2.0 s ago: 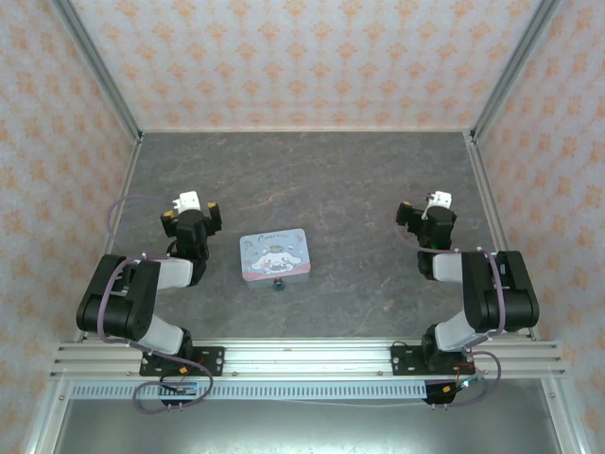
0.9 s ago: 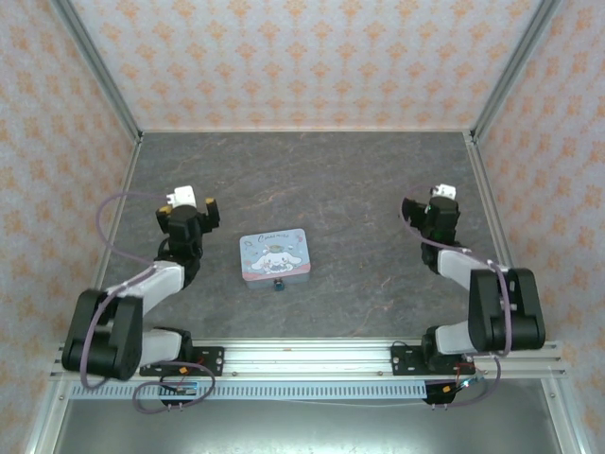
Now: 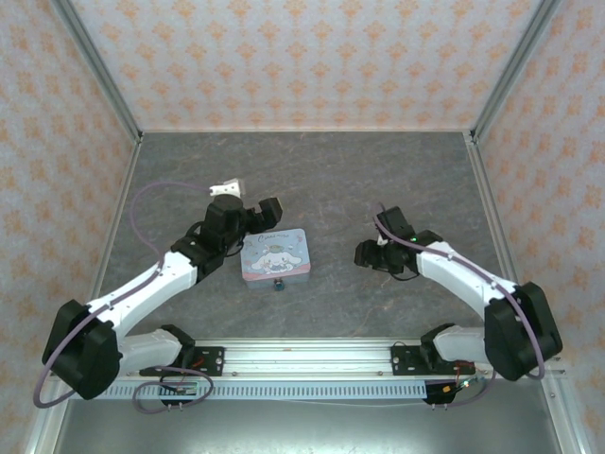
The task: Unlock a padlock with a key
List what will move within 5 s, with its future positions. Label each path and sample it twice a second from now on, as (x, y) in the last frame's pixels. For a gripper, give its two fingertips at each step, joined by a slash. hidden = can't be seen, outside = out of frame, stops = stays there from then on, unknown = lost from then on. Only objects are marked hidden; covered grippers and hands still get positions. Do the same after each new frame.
small metal key: (360, 266) hidden (360, 266) hidden hidden (339, 221) (337, 221) (336, 218) (335, 214) stops
robot's left gripper: (247, 209)/(277, 202) (253, 207)/(283, 201) (253, 207)/(283, 200) (251, 206)/(281, 199) (264, 191)/(289, 181) (298, 198)/(314, 195) (327, 209)/(338, 208) (339, 208)/(340, 208) (334, 199)/(334, 199) stops
robot's right gripper: (358, 260)/(376, 260) (355, 263)/(366, 261) (358, 266)/(363, 266) (361, 262)/(361, 262) (349, 226)/(349, 226) (339, 218)/(339, 218) (336, 221)/(336, 221) (336, 219)/(336, 218) (341, 220)/(351, 206) (336, 222)/(340, 211) (334, 216)/(336, 210)

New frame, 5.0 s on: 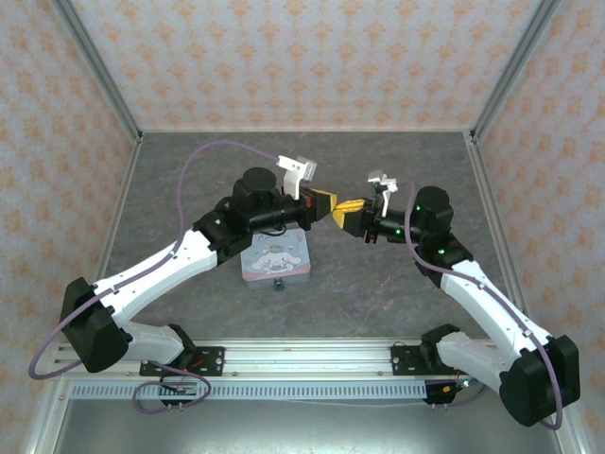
robot's left gripper: (337, 200)/(337, 200) (336, 200)/(337, 200) (337, 200)/(337, 200) (337, 201)/(337, 201) (313, 190)/(329, 194) (309, 194)/(321, 184) (329, 209)/(339, 200) (336, 208)/(339, 204) (339, 202)/(339, 202) (332, 194)/(332, 194) (327, 201)/(327, 201)
robot's right gripper: (334, 216)/(336, 211) (334, 217)/(338, 207) (334, 216)/(339, 205) (334, 215)/(334, 214) (338, 221)/(339, 221) (343, 213)/(343, 213) (340, 209)/(340, 209) (340, 208)/(340, 208) (340, 222)/(350, 208) (346, 224)/(357, 206) (336, 223)/(337, 206)

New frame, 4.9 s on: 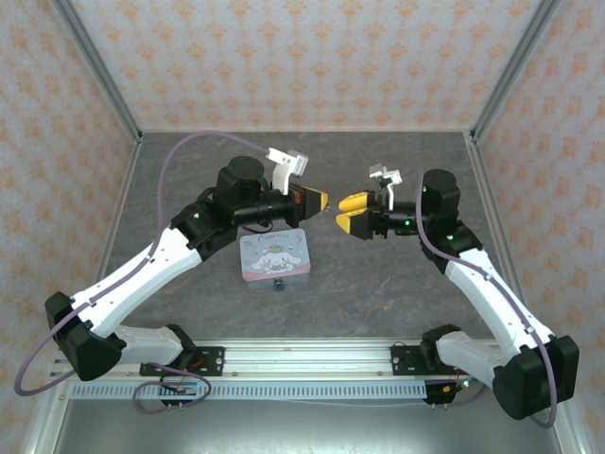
blue cartoon tin box: (275, 258) (275, 258) (275, 258) (275, 258) (275, 258) (275, 258) (279, 254) (287, 242) (293, 229) stops
small teal padlock: (279, 285) (279, 285) (279, 285) (279, 285) (279, 285) (279, 285) (283, 281) (290, 268) (295, 255) stops
small metal key: (328, 206) (327, 208) (327, 209) (327, 209) (335, 205) (354, 199) (357, 197) (358, 198) (348, 204) (326, 210) (311, 211)
robot's left gripper: (326, 199)/(326, 200) (328, 201)/(329, 201) (329, 202)/(329, 203) (330, 203)/(330, 203) (290, 191)/(310, 199) (258, 238)/(286, 244) (272, 248)/(292, 254) (284, 234)/(303, 237) (288, 217)/(308, 223) (269, 244)/(292, 248) (277, 264)/(297, 266)
robot's right gripper: (338, 223)/(340, 206) (330, 221)/(330, 209) (329, 215)/(329, 209) (329, 213)/(329, 213) (338, 211)/(338, 211) (356, 204)/(356, 204) (361, 203)/(361, 203) (361, 203)/(361, 203) (354, 211)/(354, 211) (326, 217)/(326, 217) (311, 215)/(311, 215)

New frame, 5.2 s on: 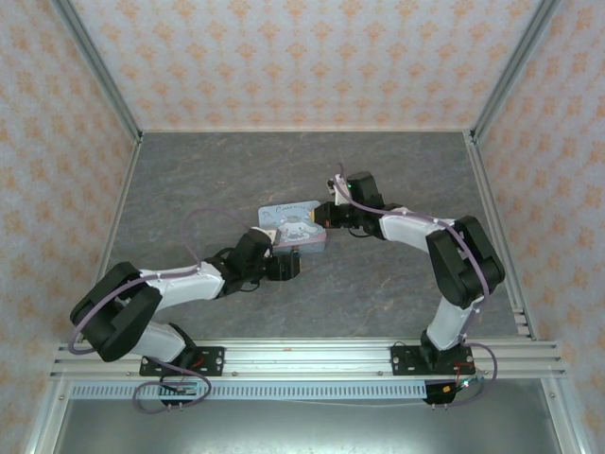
blue cartoon tin box: (293, 229) (292, 228) (291, 225) (291, 223) (291, 222) (291, 221) (295, 223) (305, 224) stops
small metal key: (308, 212) (308, 213) (308, 213) (308, 213) (308, 213) (308, 214) (315, 219) (327, 252) (324, 253) (319, 251) (316, 250)
robot's left gripper: (280, 263)/(300, 264) (284, 259)/(302, 261) (291, 253)/(306, 254) (293, 251)/(304, 251) (292, 250)/(303, 249) (294, 249)/(300, 248) (297, 246)/(303, 245) (304, 248)/(310, 246) (308, 248)/(312, 245) stops
robot's right gripper: (311, 217)/(311, 217) (311, 217)/(311, 217) (310, 217)/(310, 217) (310, 217)/(310, 217) (310, 217)/(310, 217) (310, 218)/(310, 218) (320, 210)/(320, 210) (331, 256)/(331, 256) (327, 260)/(327, 260) (321, 259)/(321, 259) (318, 255)/(319, 255)

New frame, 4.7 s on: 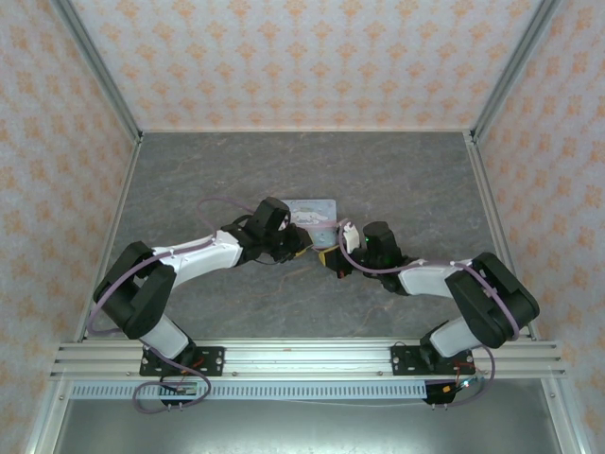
blue cartoon tin box: (306, 224) (307, 224) (307, 223) (307, 223) (307, 223) (306, 223) (303, 221) (300, 219) (299, 219) stops
robot's left gripper: (309, 248)/(313, 244) (311, 249)/(315, 246) (311, 249)/(315, 246) (311, 249)/(315, 246) (310, 249)/(314, 245) (310, 248)/(314, 245) (309, 245)/(313, 242) (309, 244)/(313, 241) (306, 253)/(320, 243) (295, 253)/(308, 241) (302, 246)/(310, 236)
robot's right gripper: (320, 256)/(320, 256) (318, 255)/(318, 255) (319, 257)/(319, 257) (320, 257)/(320, 257) (319, 255)/(319, 255) (316, 253)/(316, 253) (311, 248)/(311, 248) (311, 248)/(311, 248) (313, 254)/(313, 254) (313, 253)/(313, 253) (309, 249)/(309, 249)

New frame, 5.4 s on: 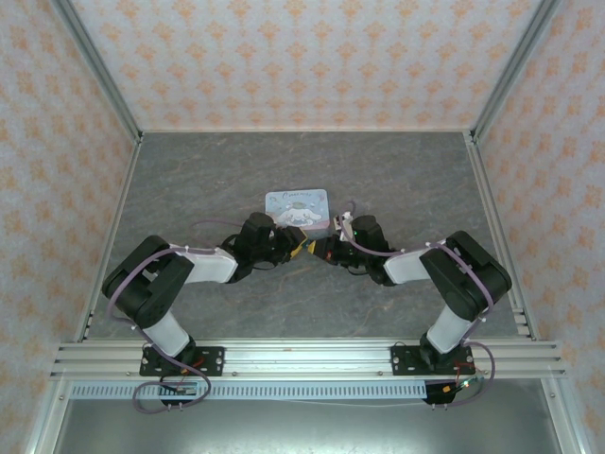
robot's right gripper: (309, 250)/(309, 250) (308, 247)/(308, 247) (308, 246)/(309, 247) (321, 244)/(329, 242) (332, 239)/(339, 231) (322, 265)/(325, 249) (311, 259)/(314, 247) (308, 257)/(311, 247) (306, 254)/(308, 248) (305, 251)/(305, 249) (302, 249)/(302, 249)

